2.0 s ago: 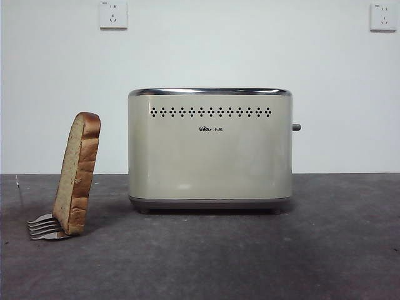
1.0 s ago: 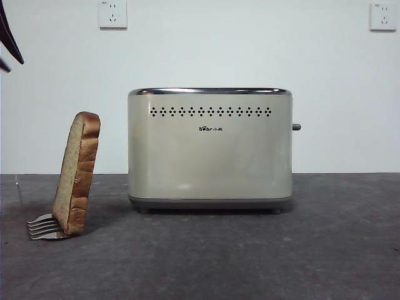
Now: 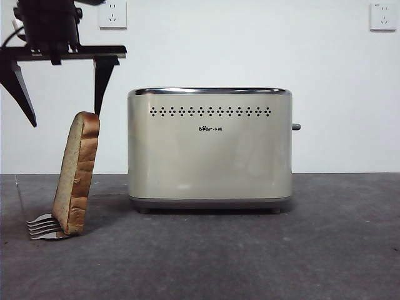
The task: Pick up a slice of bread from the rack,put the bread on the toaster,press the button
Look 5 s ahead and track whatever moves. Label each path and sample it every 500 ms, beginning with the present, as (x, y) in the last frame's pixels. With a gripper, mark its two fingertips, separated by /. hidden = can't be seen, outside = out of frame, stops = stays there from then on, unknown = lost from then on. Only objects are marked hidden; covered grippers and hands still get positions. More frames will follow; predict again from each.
slice of bread: (76, 174) (73, 173) (61, 171) (49, 158) (67, 103) (125, 17) (177, 2) (203, 29) (199, 63) (201, 63) (202, 85)
left gripper: (35, 126)/(97, 119) (33, 139)/(91, 133) (40, 137)/(69, 133) (40, 118)/(56, 121) (41, 77)/(57, 81) outside outside (188, 1)/(191, 0) (182, 42)/(186, 39) (185, 41)/(188, 39) (194, 64)/(197, 61)

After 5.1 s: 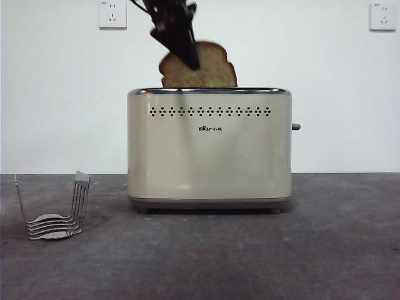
slice of bread: (202, 91) (209, 99) (208, 99) (208, 98) (208, 98) (208, 98) (208, 101) (208, 105) (209, 123) (211, 130) (211, 130)
grey toaster lever: (296, 127) (296, 127) (296, 127) (296, 127) (296, 127) (296, 127) (297, 130) (297, 134) (296, 151) (296, 161) (296, 161)
left gripper: (196, 69)/(199, 67) (207, 79)/(210, 76) (215, 43)/(219, 39) outside outside outside outside outside outside outside outside
right gripper: outside outside outside (397, 41)/(398, 44) (303, 67)/(305, 70) (295, 107)/(297, 109) (293, 123)/(294, 125) (292, 126)/(294, 129) (291, 143)/(293, 146) (291, 152)/(292, 155) (291, 152)/(292, 155)

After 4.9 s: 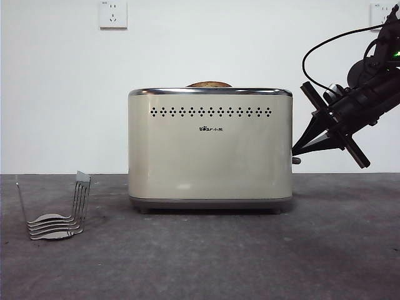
slice of bread: (211, 130) (211, 130) (215, 115) (215, 109) stops
grey toaster lever: (296, 161) (296, 160) (296, 138) (296, 133) stops
right gripper: (291, 152)/(292, 155) (291, 151)/(293, 155) (296, 125)/(298, 128) (337, 19)/(339, 21) outside outside outside outside outside outside outside

